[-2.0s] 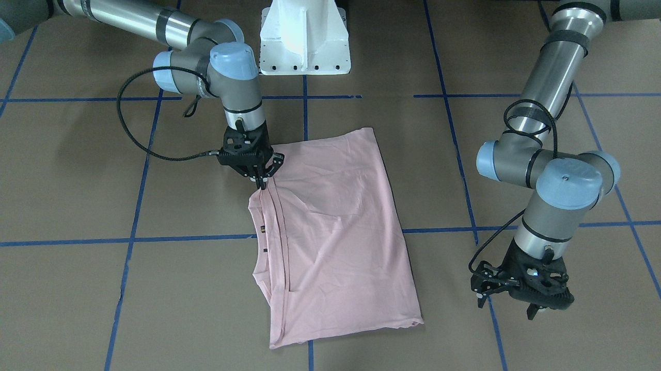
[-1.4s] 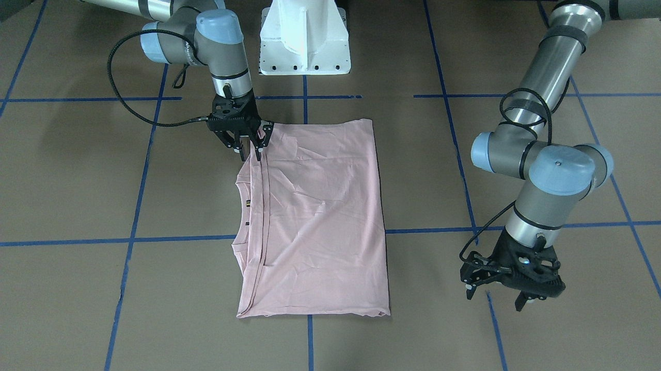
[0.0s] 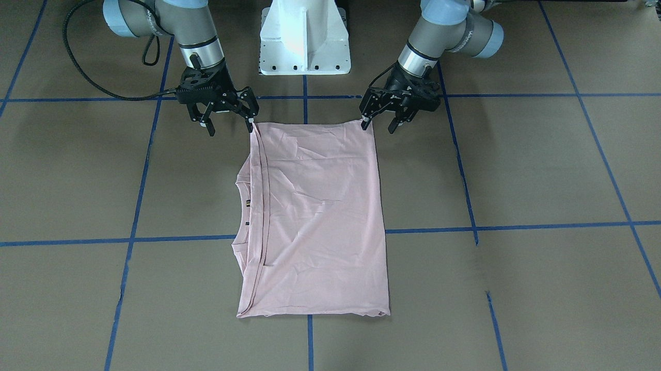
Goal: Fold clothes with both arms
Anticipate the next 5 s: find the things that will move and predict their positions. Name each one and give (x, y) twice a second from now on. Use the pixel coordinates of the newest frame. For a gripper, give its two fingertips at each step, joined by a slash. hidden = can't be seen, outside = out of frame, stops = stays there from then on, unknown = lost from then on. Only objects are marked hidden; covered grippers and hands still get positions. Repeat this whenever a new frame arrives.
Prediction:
robot's left gripper: (390, 134)/(362, 130) (377, 132)/(363, 132) (377, 131)/(363, 131) (374, 129)/(360, 129) (372, 129)/(360, 129) (365, 127)/(364, 127) stops
robot's right gripper: (250, 132)/(215, 135) (250, 132)/(215, 135) (251, 132)/(216, 135) (251, 132)/(215, 136) (250, 133)/(215, 136) (250, 133)/(215, 136) (266, 132)/(232, 132) (273, 139)/(247, 135) (280, 137)/(254, 131) stops

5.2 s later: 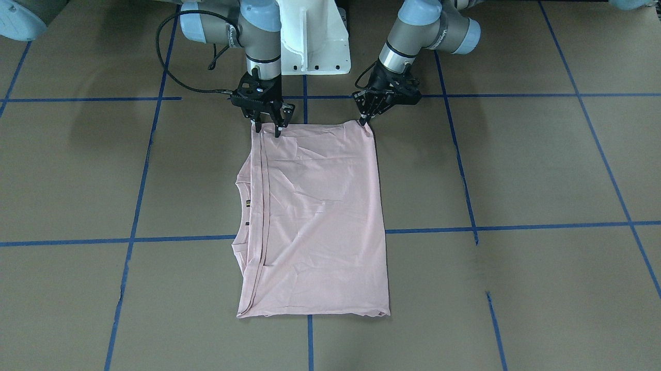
pink shirt: (313, 220) (313, 220) (313, 220) (313, 220) (314, 200) (315, 174) (316, 152) (318, 161) (321, 182) (323, 202) (324, 207)
robot's left gripper: (362, 126)/(361, 126) (362, 126)/(361, 126) (361, 126)/(361, 126) (361, 126)/(361, 126) (358, 117)/(357, 117) (357, 77)/(357, 77) (357, 42)/(356, 42) (356, 71)/(356, 71) (366, 155)/(365, 155) (374, 246)/(373, 246) (377, 260)/(376, 260)
robot's right gripper: (278, 136)/(260, 131) (278, 136)/(261, 131) (277, 134)/(265, 131) (271, 133)/(270, 132) (271, 127)/(270, 127) (263, 90)/(262, 90) (255, 61)/(254, 61) (259, 74)/(258, 74) (269, 123)/(268, 123) (277, 203)/(276, 203) (278, 222)/(277, 221)

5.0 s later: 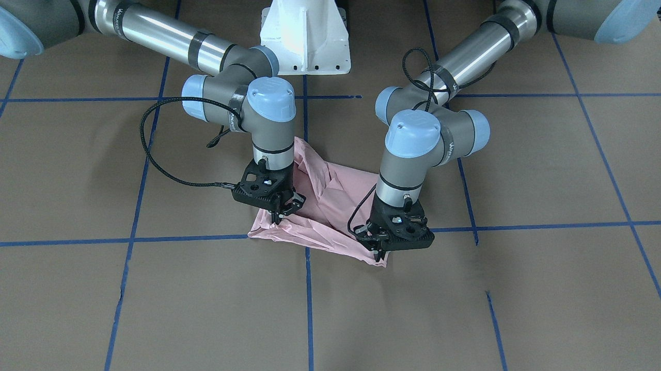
robot's left gripper: (377, 260)/(376, 261) (392, 261)/(369, 260) (472, 232)/(430, 221) (640, 217)/(588, 200) outside outside outside outside outside outside outside
robot's right gripper: (278, 222)/(277, 221) (281, 228)/(261, 225) (235, 228)/(193, 228) (65, 225)/(11, 236) outside outside outside outside stops

